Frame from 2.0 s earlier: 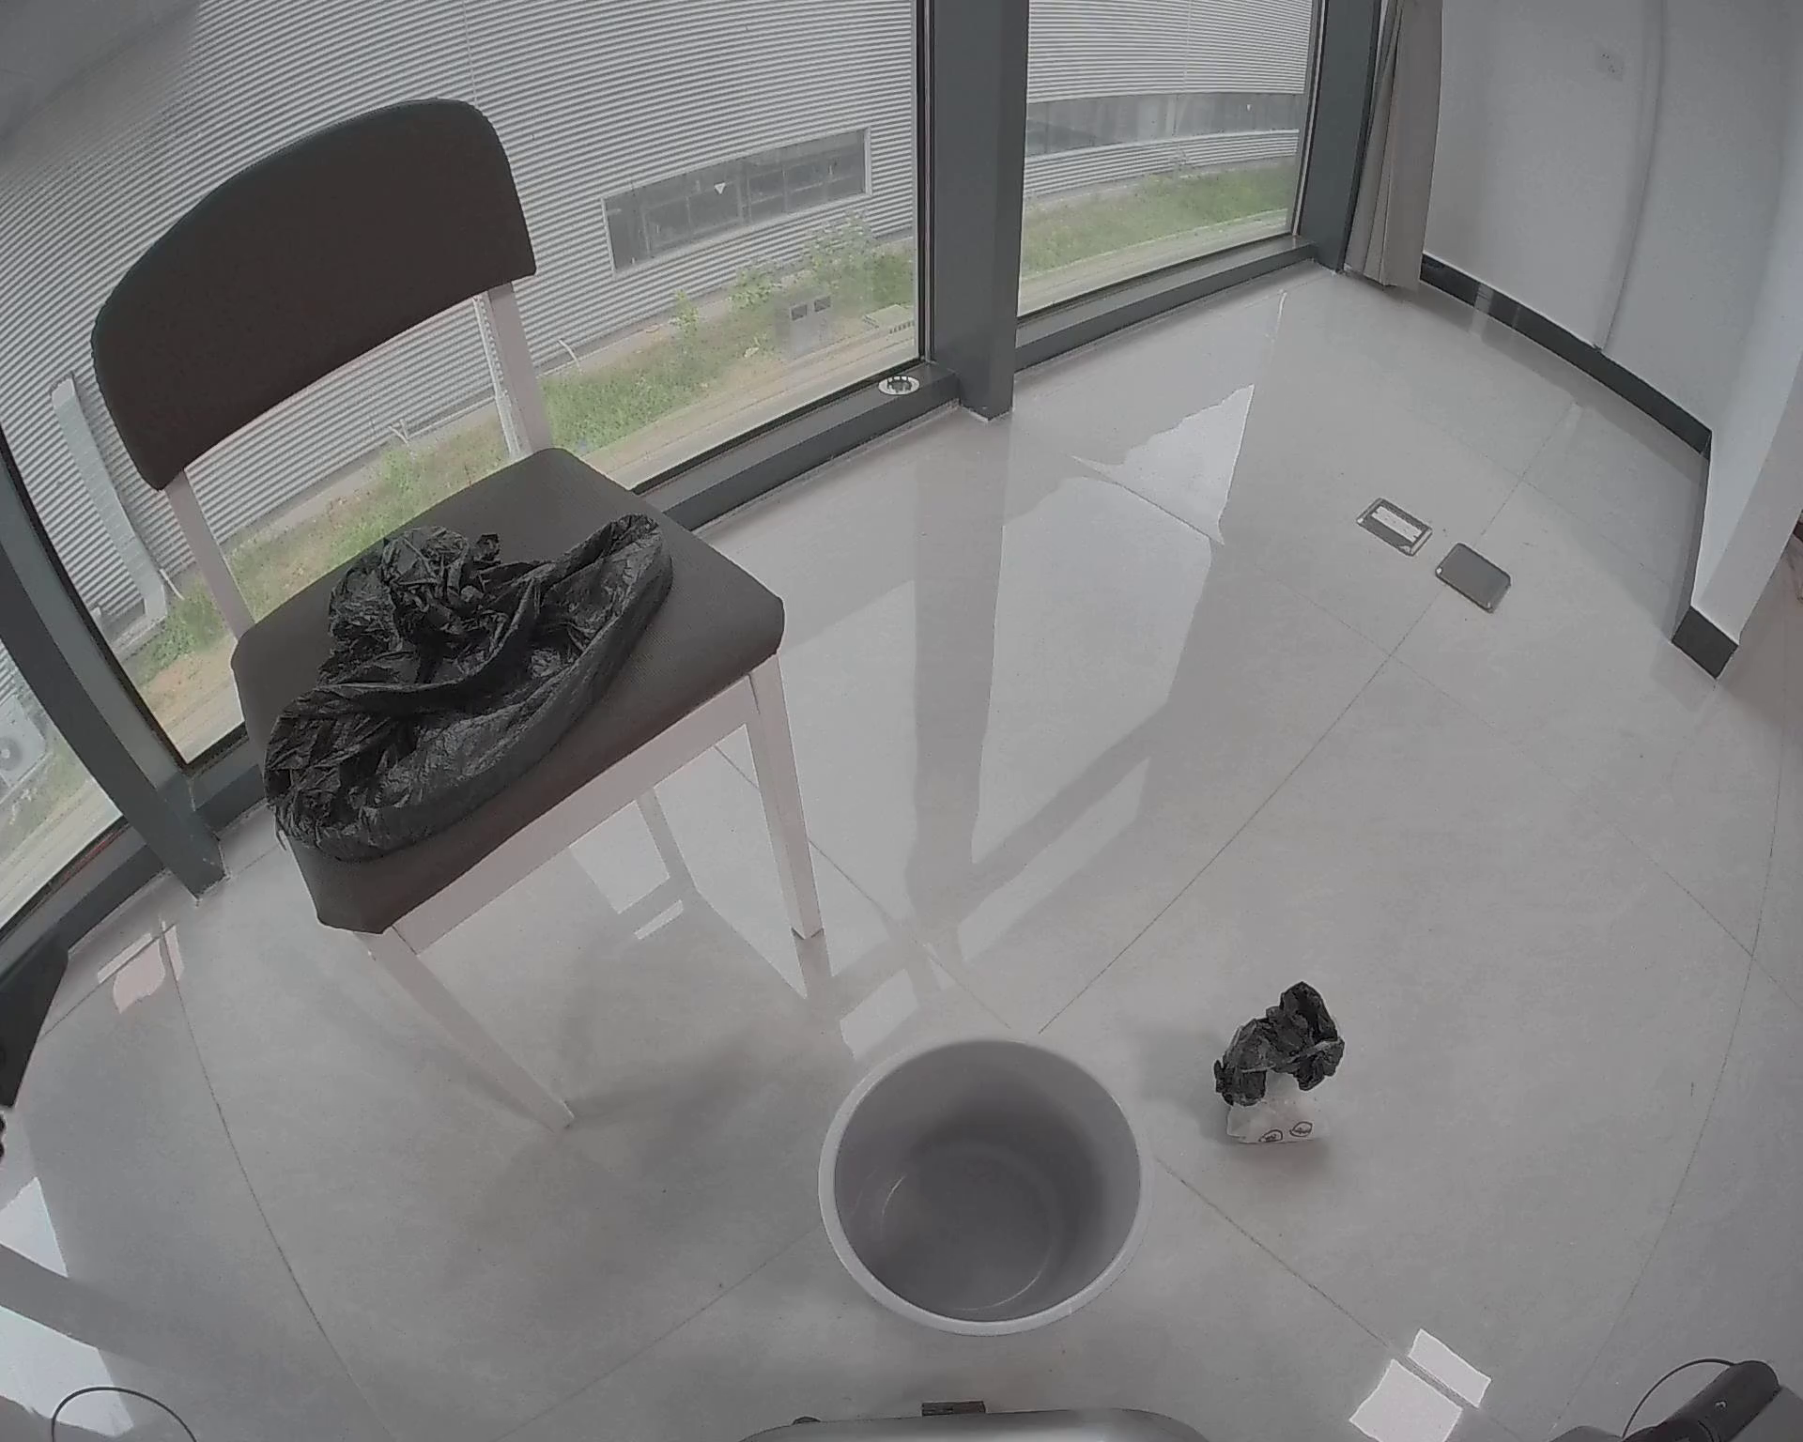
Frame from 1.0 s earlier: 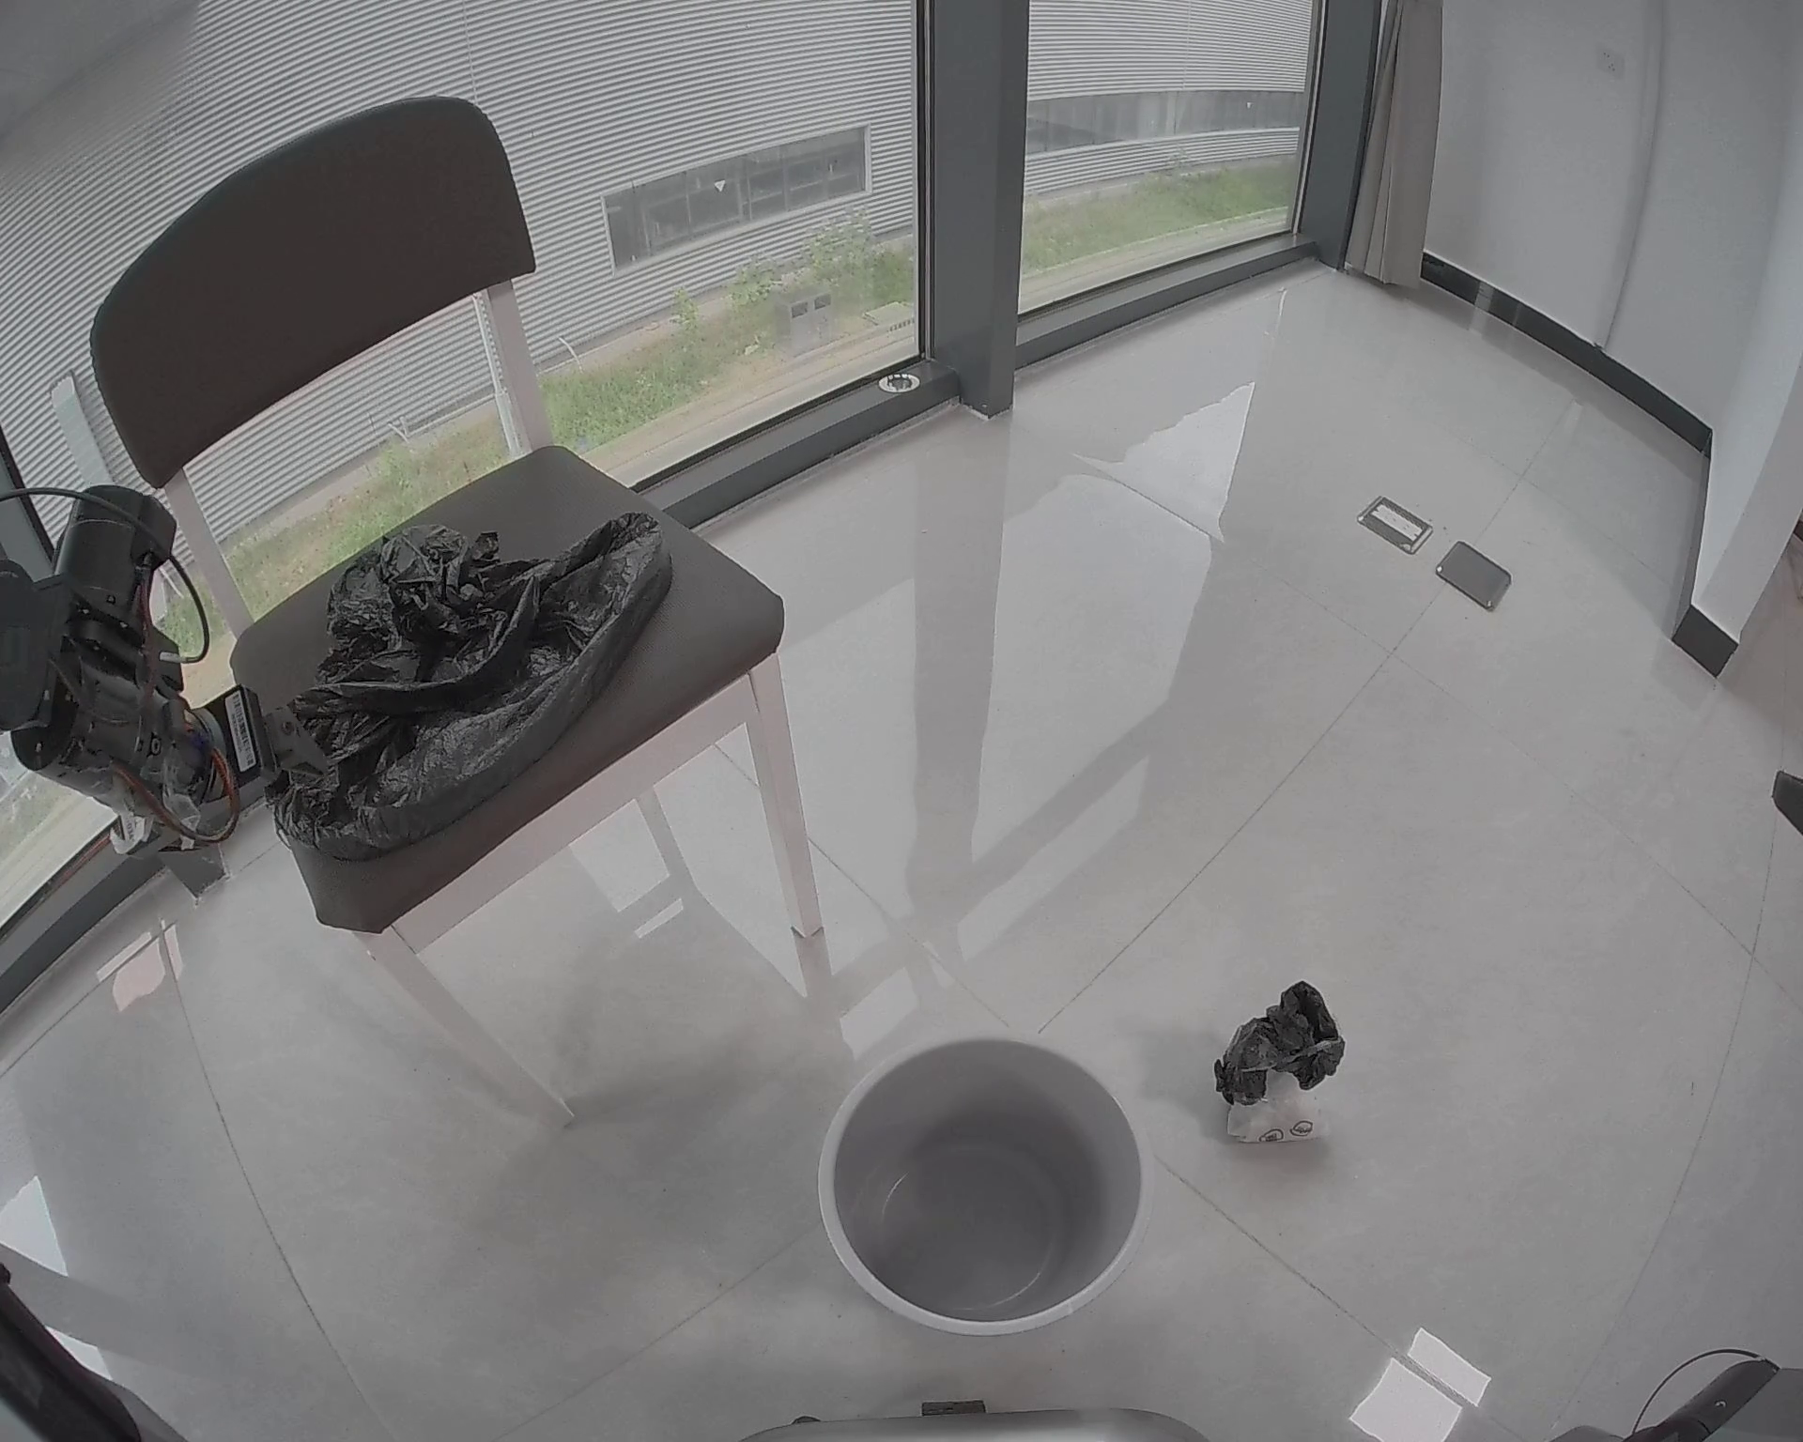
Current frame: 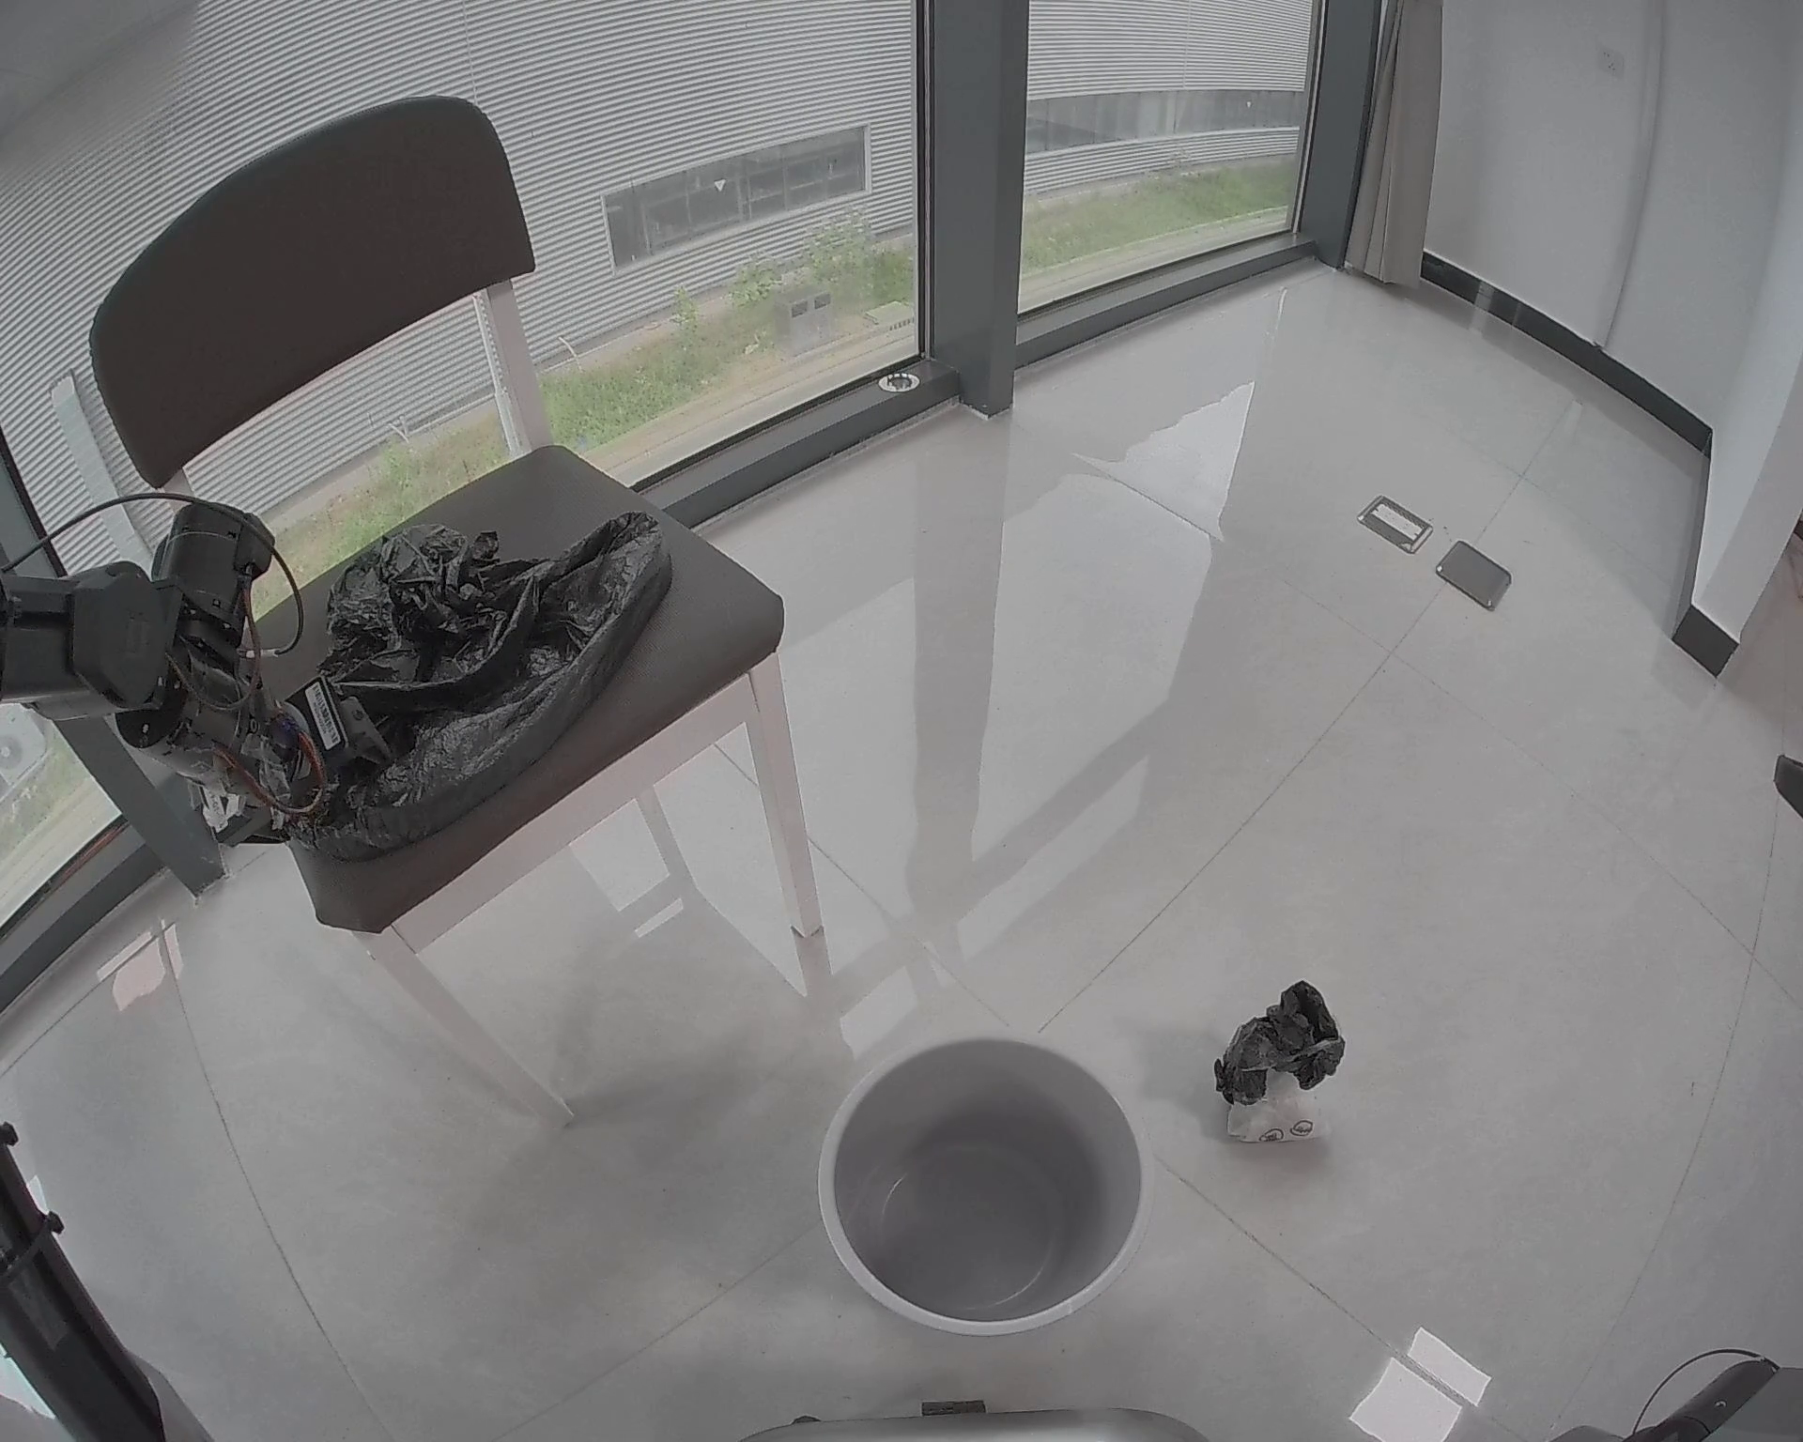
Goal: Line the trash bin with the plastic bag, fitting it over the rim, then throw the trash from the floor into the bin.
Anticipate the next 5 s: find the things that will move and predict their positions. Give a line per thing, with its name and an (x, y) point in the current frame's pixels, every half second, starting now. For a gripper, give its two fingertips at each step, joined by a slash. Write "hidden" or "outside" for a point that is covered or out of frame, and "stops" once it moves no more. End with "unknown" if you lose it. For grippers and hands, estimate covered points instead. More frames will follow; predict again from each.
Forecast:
black plastic bag: (465, 676) (486, 662) (575, 615) (652, 585) (659, 528) (693, 492) (688, 455) (661, 422) (639, 398) (661, 391) (683, 415)
robot's left gripper: (283, 829)/(381, 763) (333, 781)/(338, 777) (468, 580)/(475, 576) (552, 410)/(560, 405) (562, 315)/(571, 308) (585, 263)/(594, 255) (592, 219)/(601, 209) (611, 162)/(620, 151) (620, 112)/(629, 100) (632, 125)/(641, 114) (636, 123)/(645, 112)
robot's right gripper: (1787, 749)/outside (1780, 725)/outside (1641, 717)/(1739, 694) (1434, 778)/(1551, 738) (1263, 816)/(1395, 757) (1063, 740)/(1208, 695) (885, 696)/(1040, 659) (819, 715)/(972, 677) (836, 763)/(956, 729) (902, 740)/(908, 738) (853, 694)/(1003, 663)

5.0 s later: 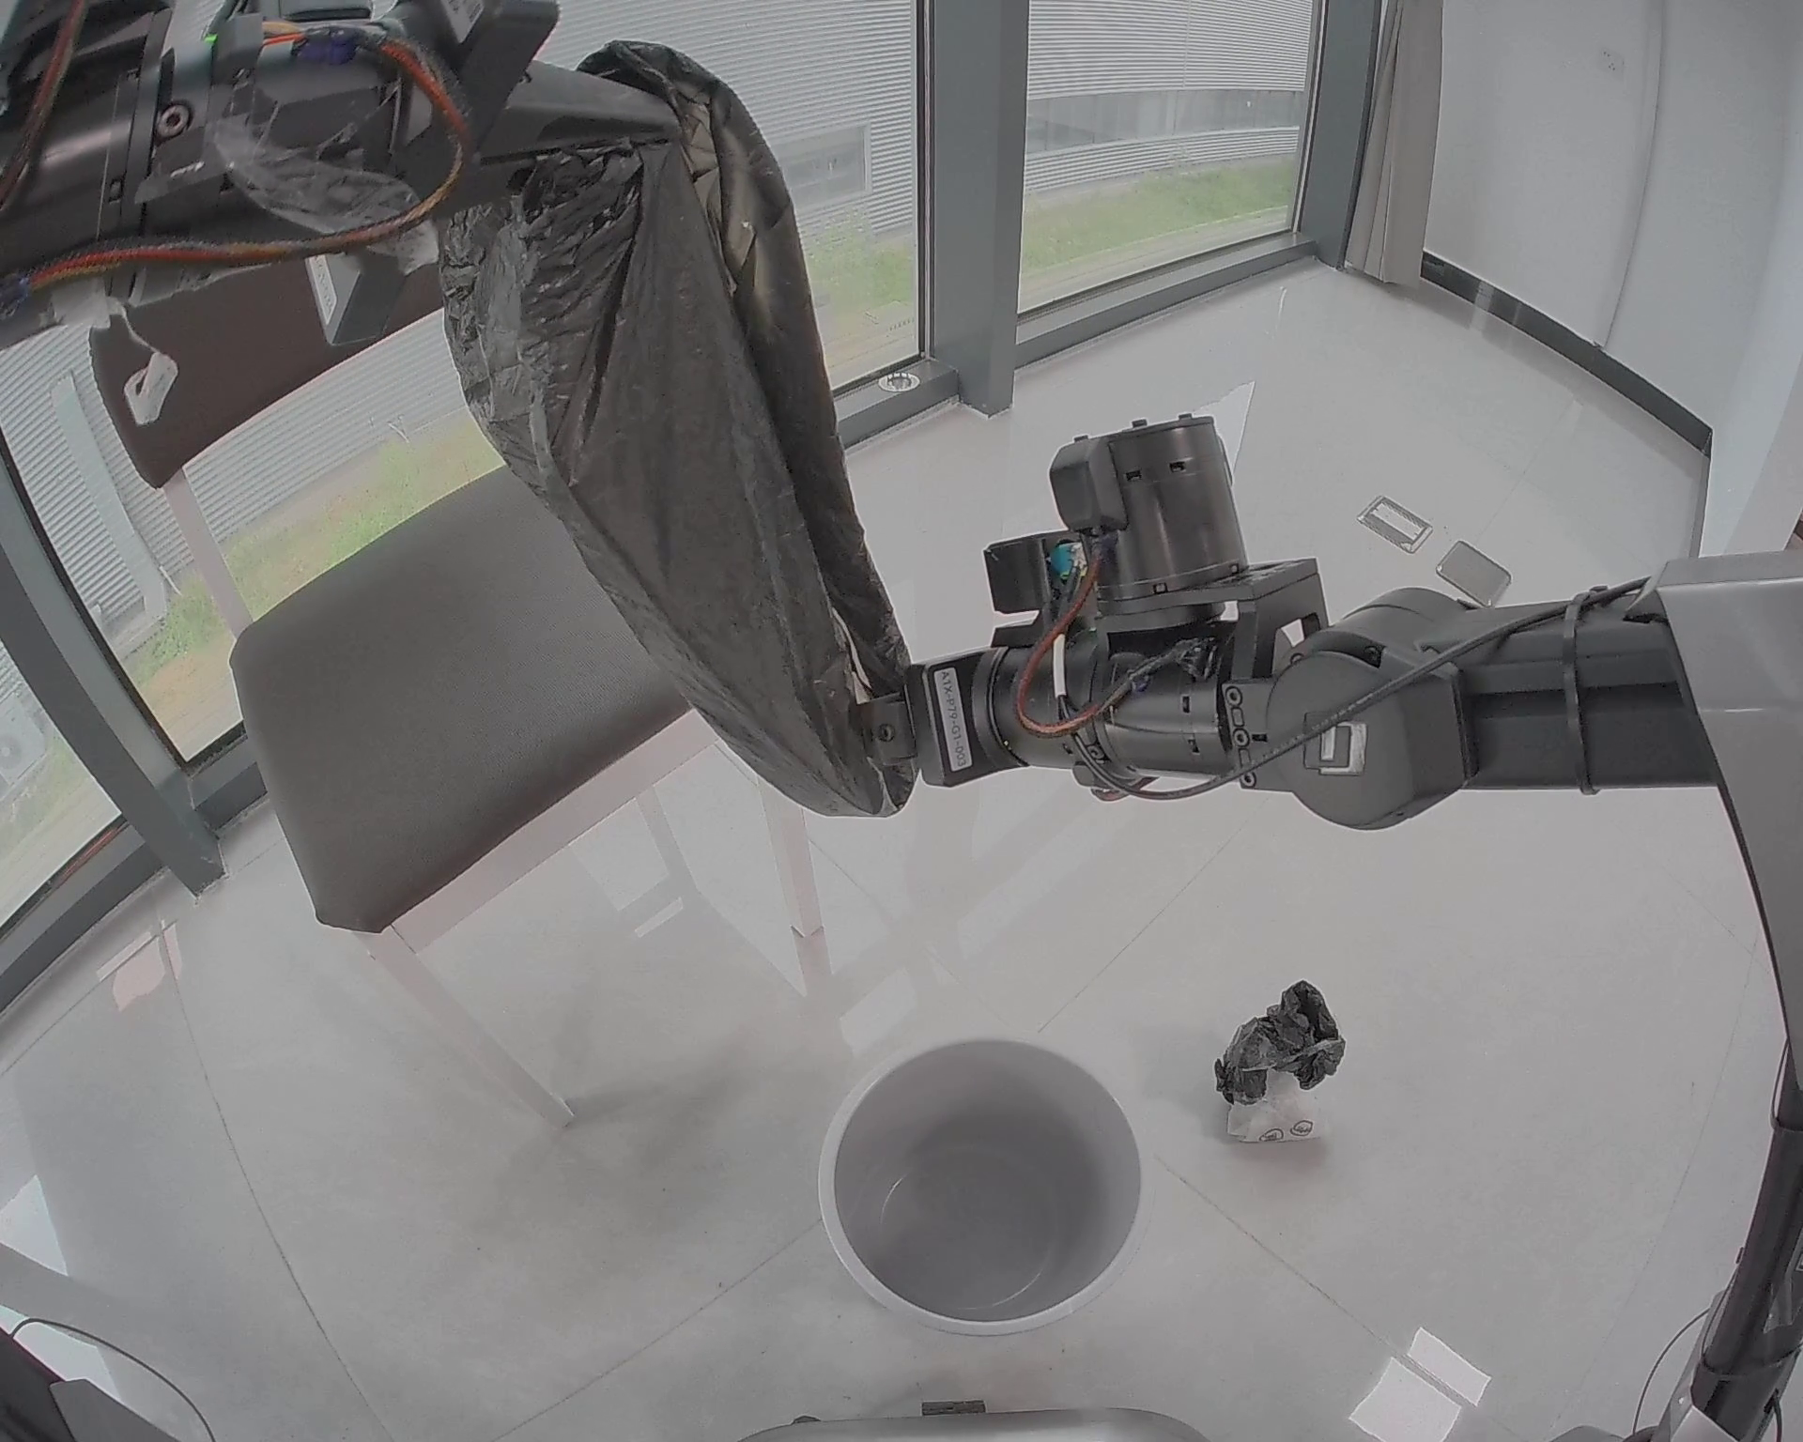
black plastic bag: (685, 417) (661, 390) (632, 372) (658, 402) (814, 576) (953, 721) (1012, 939) (1005, 1134) (1000, 1205) (1010, 1205) (1032, 1225)
robot's left gripper: (636, 125)/(645, 114) (649, 97)/(658, 84) (643, 68)/(652, 55) (646, 99)/(655, 87) (686, 362)/(698, 355) (775, 581)/(787, 579) (860, 904)/(872, 906) (851, 1112)/(861, 1114) (858, 1202)/(868, 1204) (887, 1197)/(896, 1199) (885, 1212)/(894, 1214)
robot's right gripper: (854, 696)/(1002, 666) (816, 652)/(966, 626) (819, 683)/(899, 667) (885, 696)/(892, 694) (1043, 715)/(1051, 713) (1168, 813)/(1175, 810) (1207, 1000)/(1213, 997) (1165, 1135)/(1171, 1131) (1164, 1245)/(1170, 1240) (1163, 1246)/(1169, 1242) (1209, 1270)/(1215, 1266)

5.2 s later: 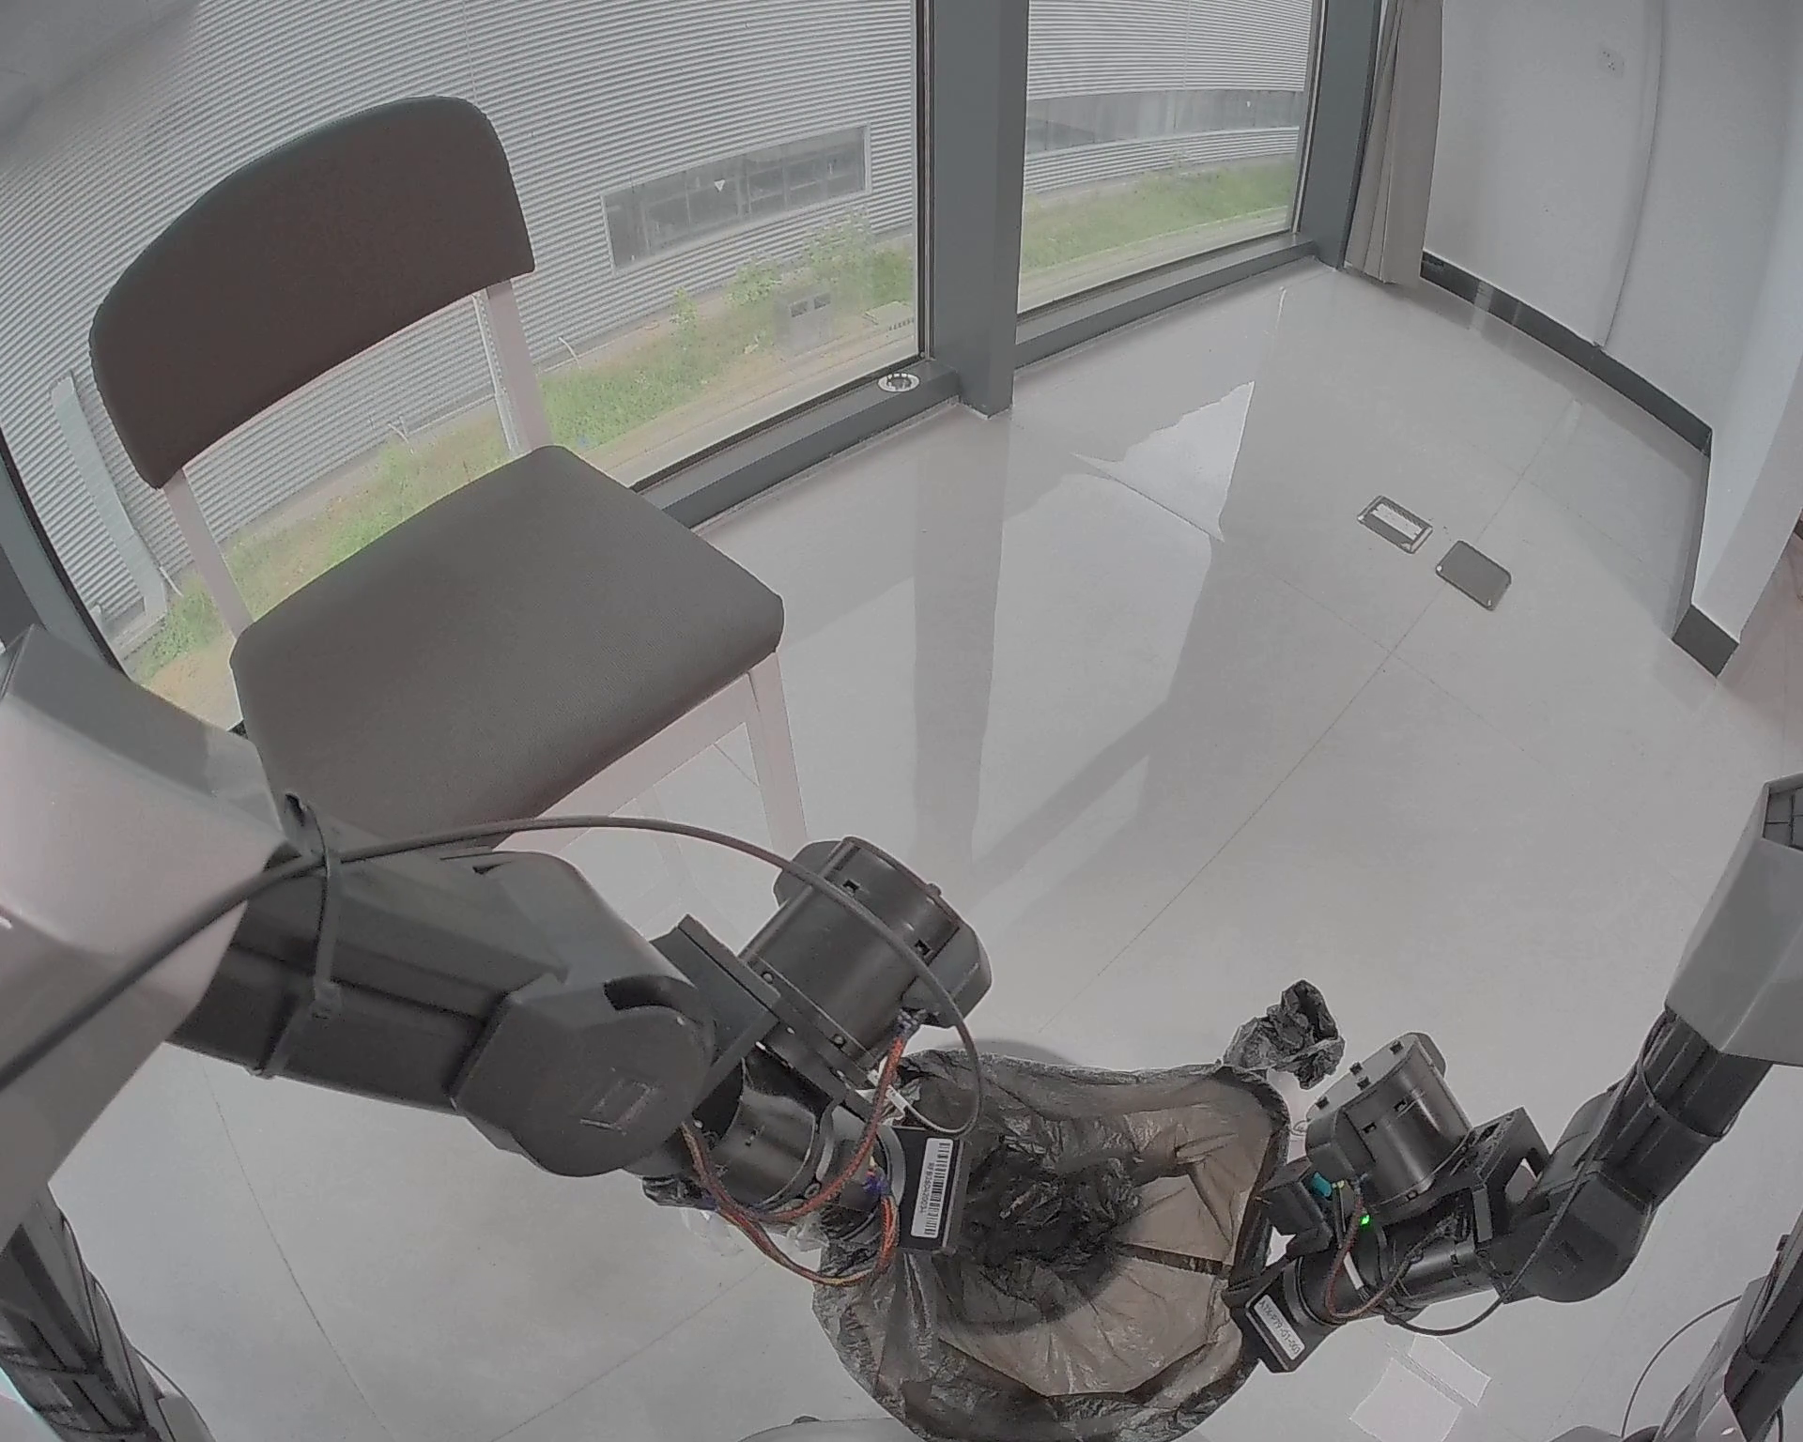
black plastic bag: (1048, 1242) (1019, 1198) (982, 1171) (971, 1178) (968, 1179) (967, 1182) (973, 1188) (978, 1188) (978, 1187) (979, 1178) (982, 1163)
robot's left gripper: (890, 1221)/(899, 1222) (907, 1172)/(916, 1173) (799, 1155)/(807, 1157) (839, 1148)/(847, 1150) (834, 1162)/(842, 1164) (779, 1129)/(787, 1131) (699, 1115)/(857, 1153) (691, 1095)/(864, 1136) (699, 1067)/(887, 1113) (702, 1053)/(894, 1096) (703, 1059)/(897, 1103)
robot's right gripper: (1231, 1282)/(1236, 1278) (1171, 1203)/(1176, 1199) (1154, 1147)/(1160, 1144) (1178, 1188)/(1182, 1185) (1158, 1197)/(1250, 1135) (1121, 1144)/(1227, 1077) (1085, 1094)/(1193, 1029) (1021, 1080)/(1128, 1015) (1001, 1088)/(1103, 1022) (1047, 1049)/(1052, 1046) (1063, 959)/(1067, 956)

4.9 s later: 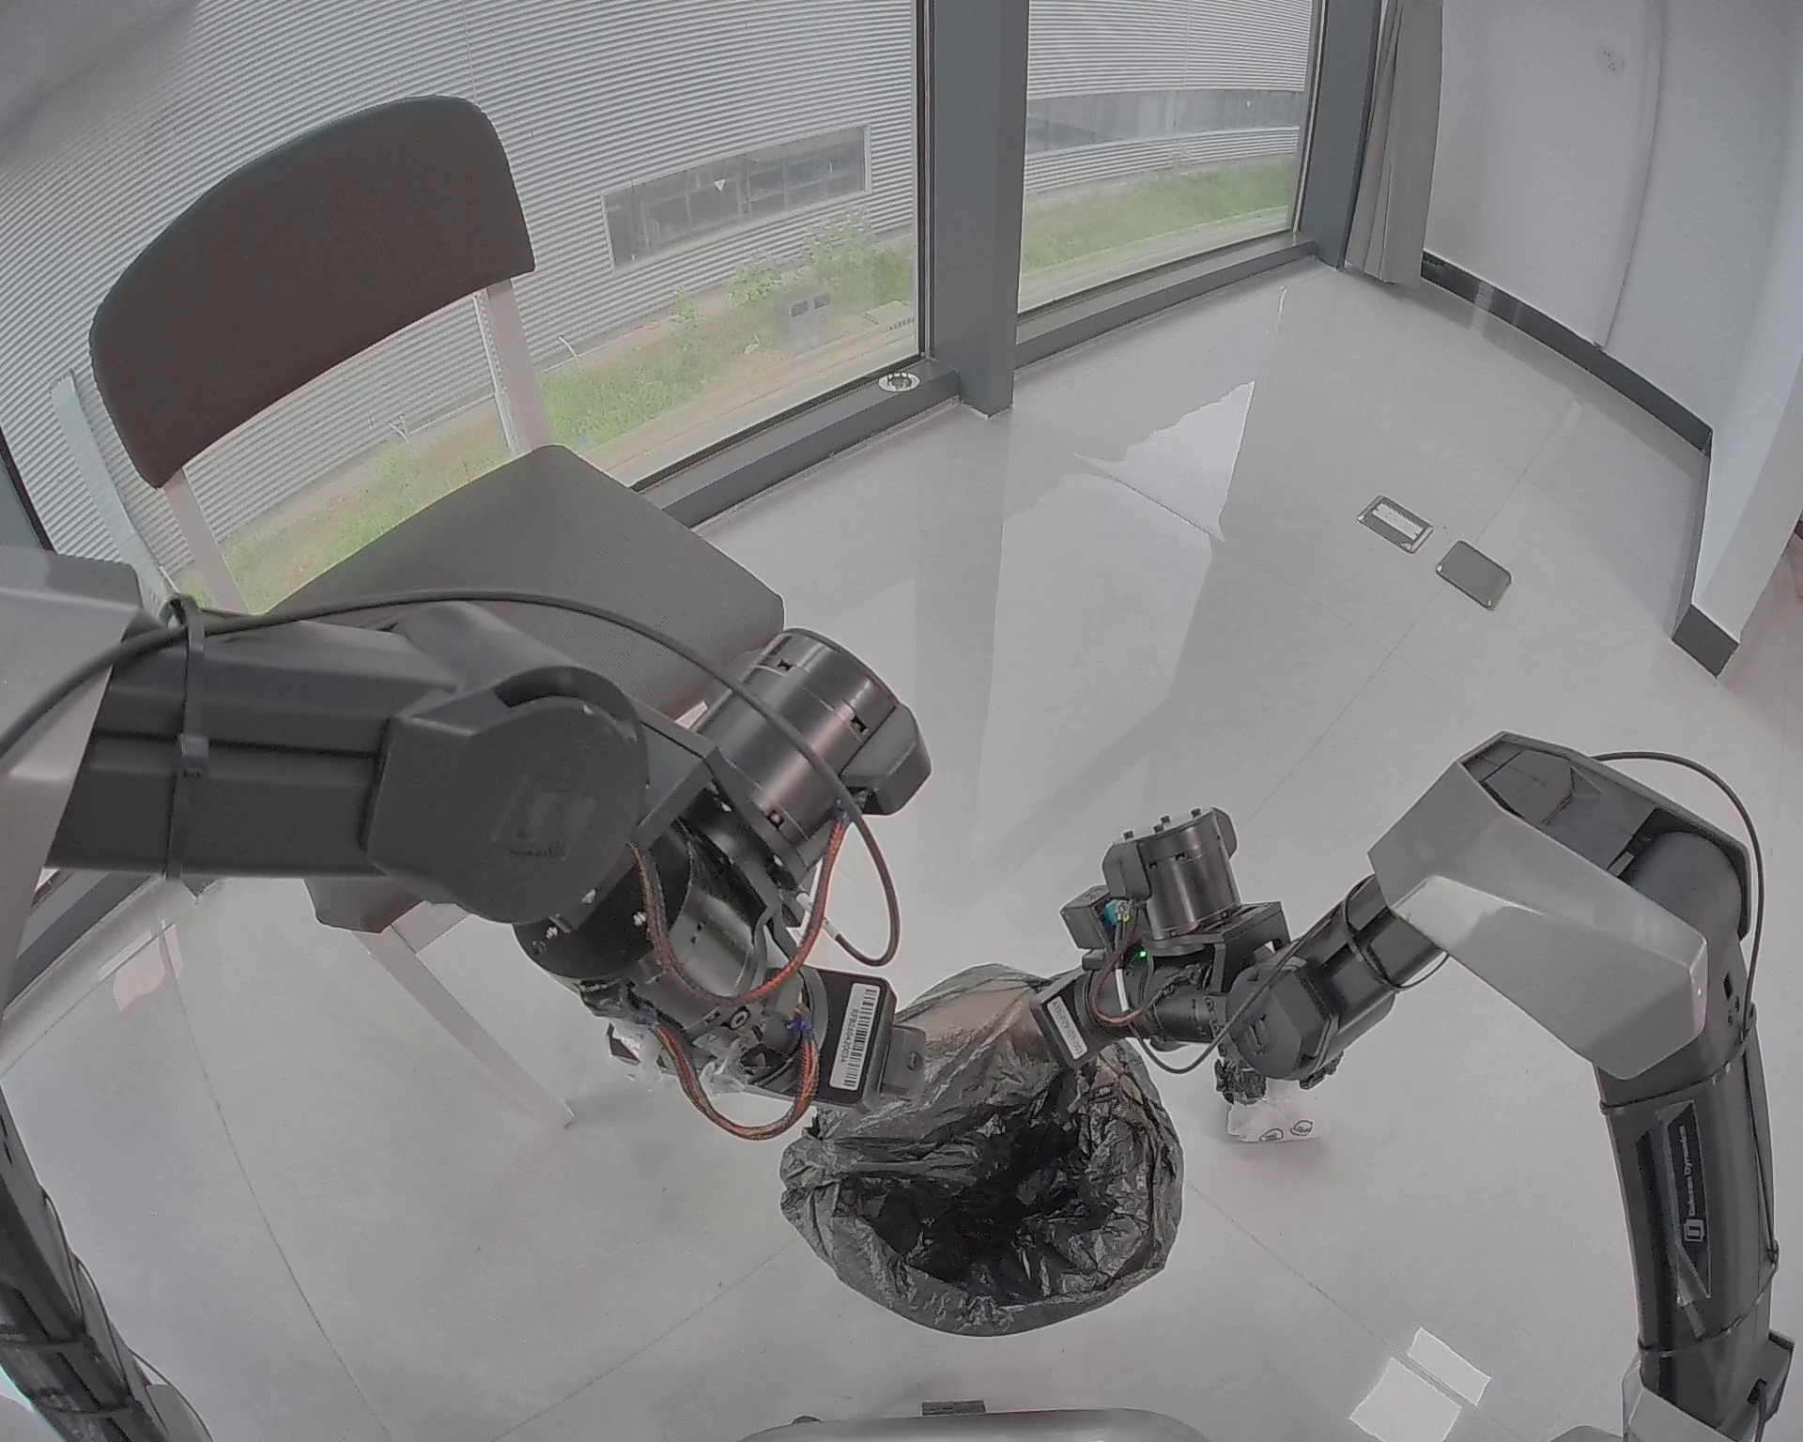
black plastic bag: (983, 1157) (978, 1183) (978, 1183) (978, 1183) (978, 1174) (978, 1153) (978, 1146) (976, 1139) (975, 1129) stops
crumpled black and white trash: (1279, 1065) (1279, 1065) (1279, 1065) (1279, 1065) (1277, 1058) (1272, 1042) (1271, 1036) (1266, 1029) (1264, 1007) (1255, 933) (1129, 908)
robot's left gripper: (705, 1059)/(899, 1102) (707, 1064)/(904, 1104) (709, 1030)/(911, 1067) (705, 1001)/(916, 1039) (725, 977)/(939, 1003) (725, 1001)/(941, 1021) (727, 1040)/(944, 1063) (731, 1052)/(947, 1076) (739, 1061)/(956, 1083) (738, 1089)/(951, 1109) (648, 1072)/(853, 1080)
robot's right gripper: (1057, 974)/(1062, 971) (1025, 987)/(1112, 935) (1195, 976)/(1298, 931) (1262, 972)/(1359, 939) (1263, 953)/(1357, 925) (1255, 949)/(1346, 922) (1253, 960)/(1341, 934) (1277, 972)/(1288, 969) (1297, 958)/(1301, 957) (1300, 842)/(1304, 840) (1147, 809)/(1152, 806)

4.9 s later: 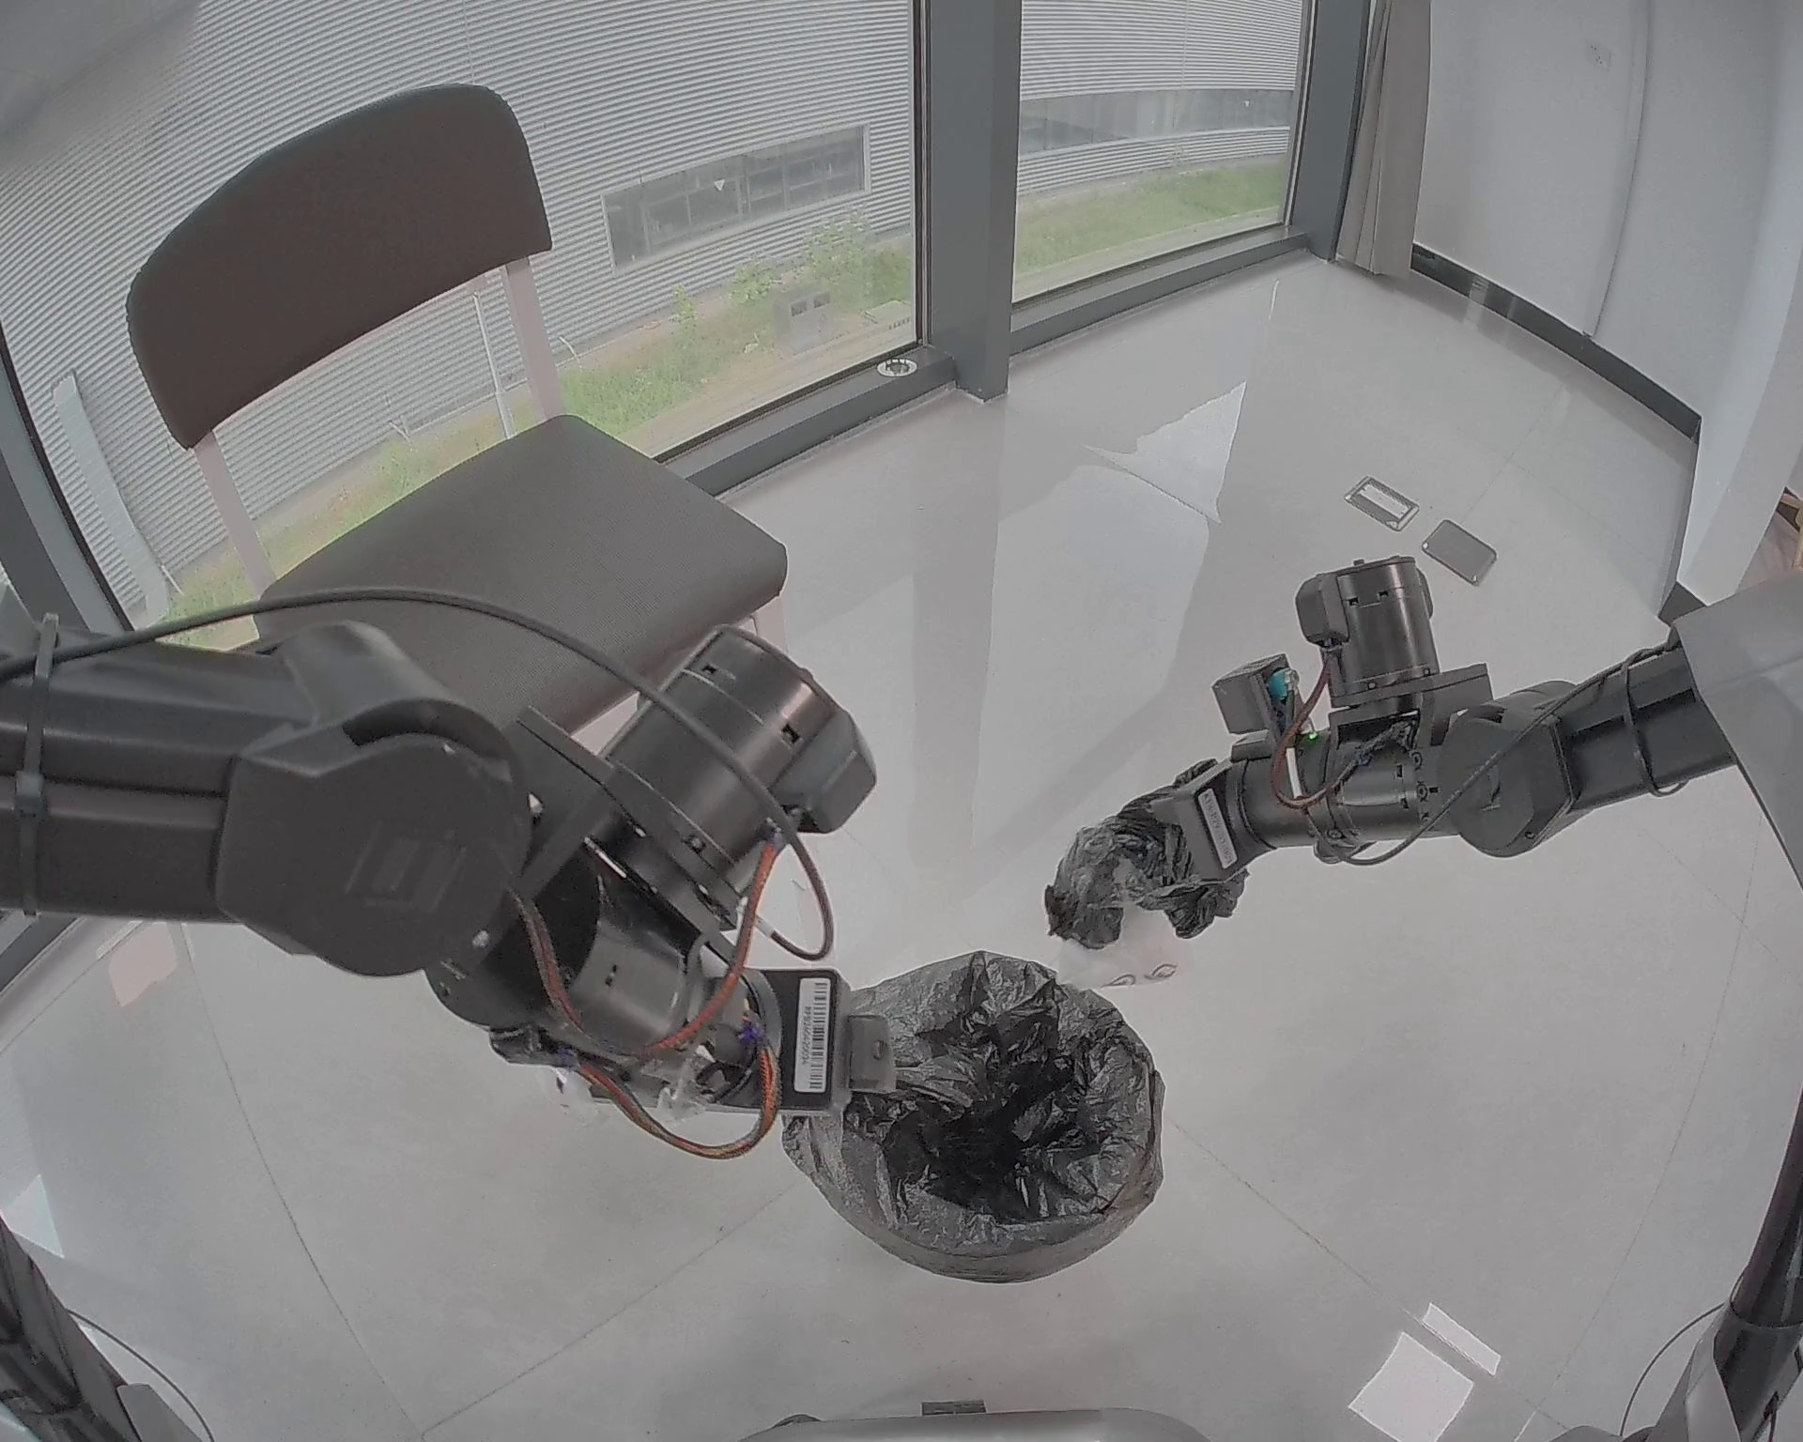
crumpled black and white trash: (1138, 893) (1094, 969) (1049, 1044) (1004, 1098) (977, 1128) stops
robot's left gripper: (666, 1082)/(873, 1095) (612, 1057)/(818, 1061) (596, 1044)/(803, 1045) (596, 1039)/(802, 1041) (589, 1039)/(795, 1039) (467, 864)/(648, 855) (160, 649)/(312, 603) outside outside stops
robot's right gripper: (1174, 793)/(1179, 790) (1069, 896)/(1074, 892) (1027, 992)/(1032, 987) (992, 1012)/(1011, 997) (925, 982)/(1036, 912) (1096, 870)/(1216, 808) (1561, 687)/(1668, 634) outside outside (1770, 1173)/outside (1725, 1176)/outside

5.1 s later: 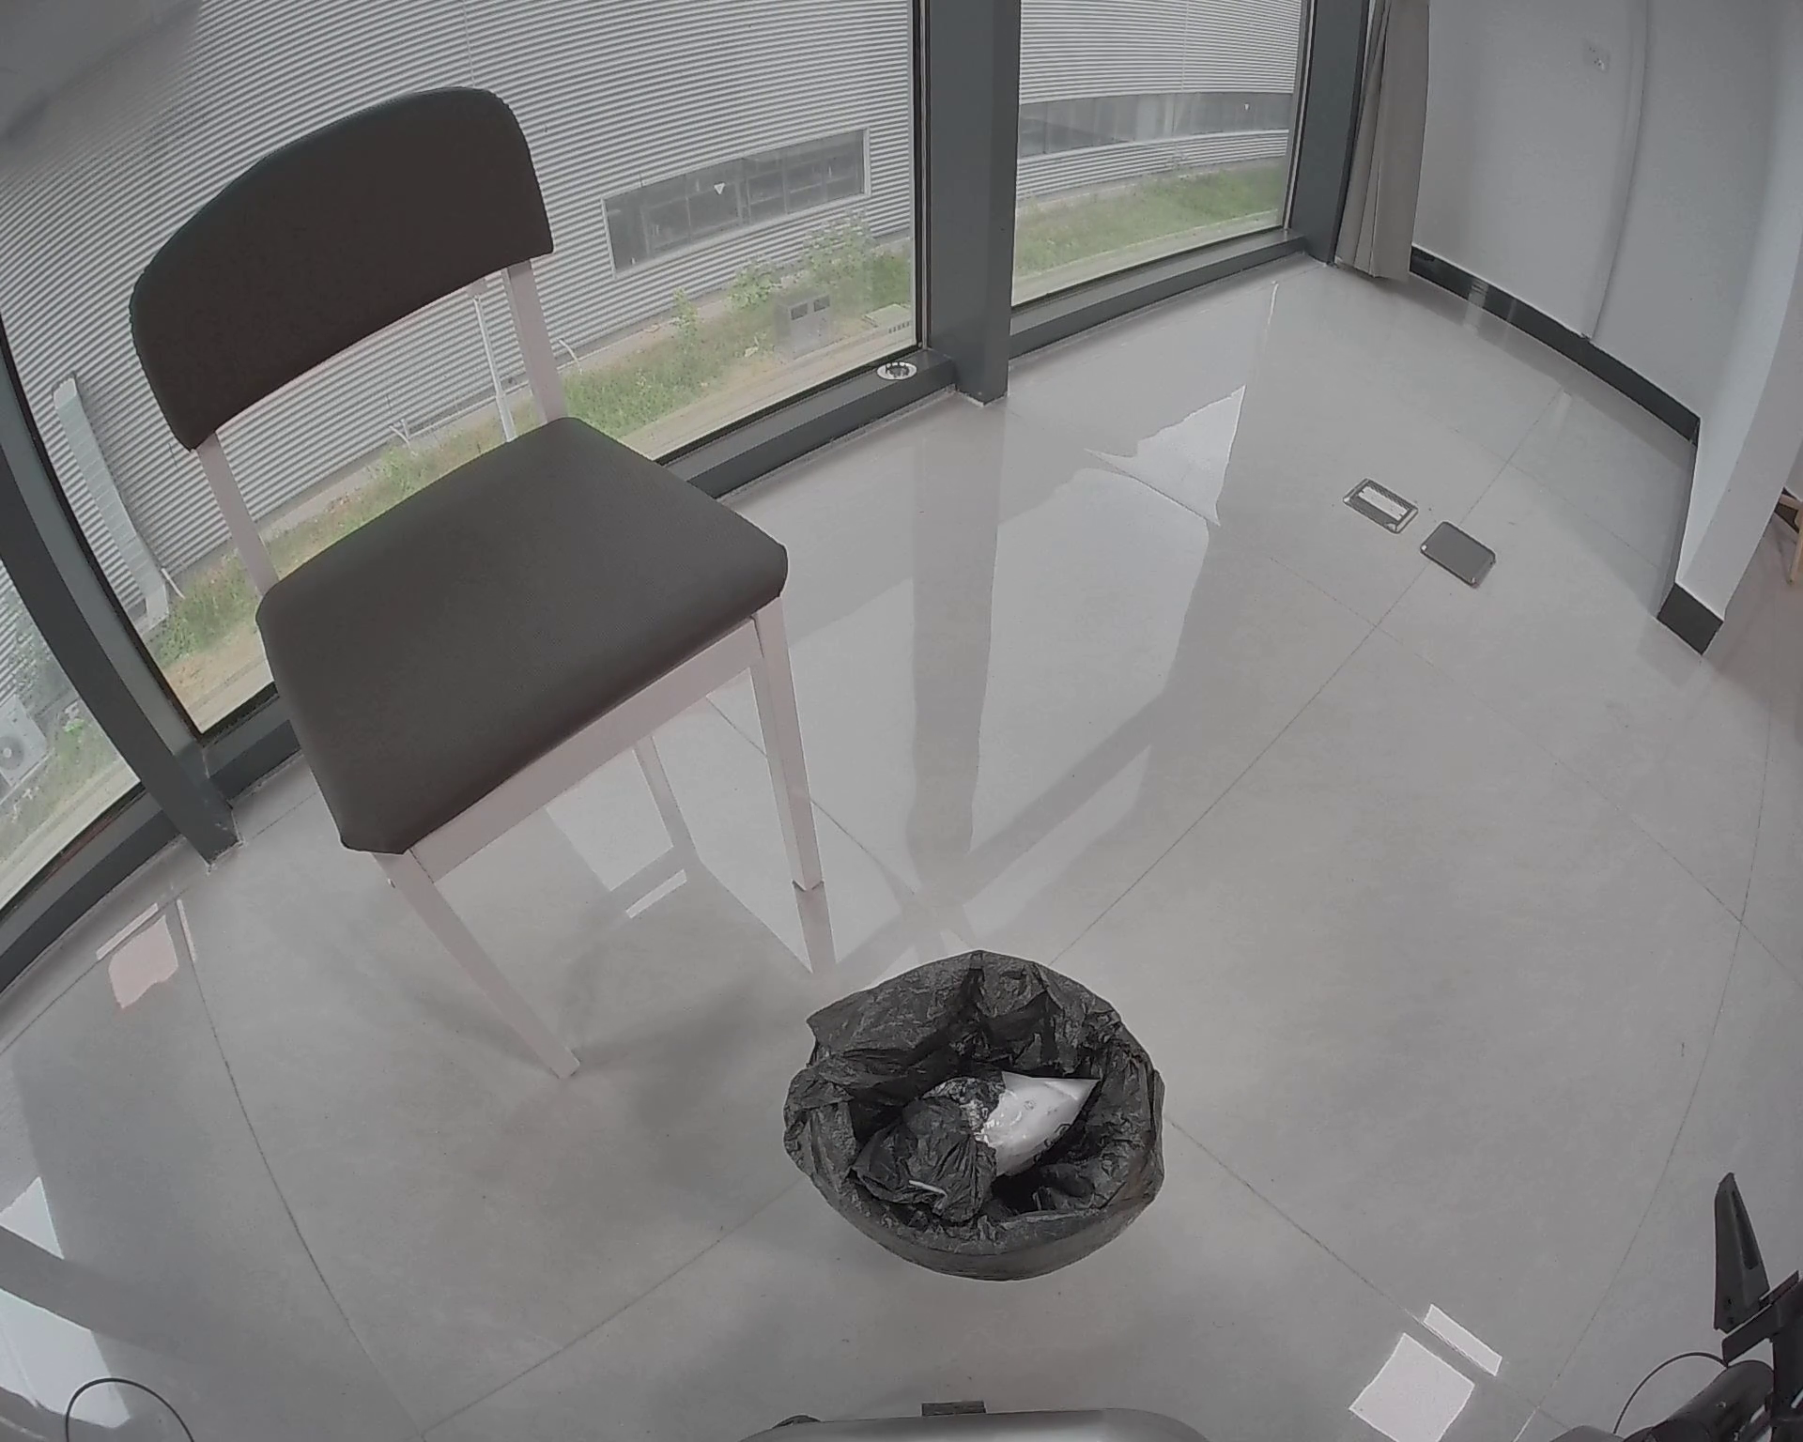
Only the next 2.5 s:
robot's left gripper: outside outside outside (57, 1189)/(180, 1263) (95, 1212)/(226, 1286) (95, 1212)/(228, 1287)
robot's right gripper: (1734, 1167)/outside (1747, 1154)/outside (1747, 1154)/outside (1751, 1150)/outside (1726, 1176)/outside (1700, 1201)/(1796, 1136)

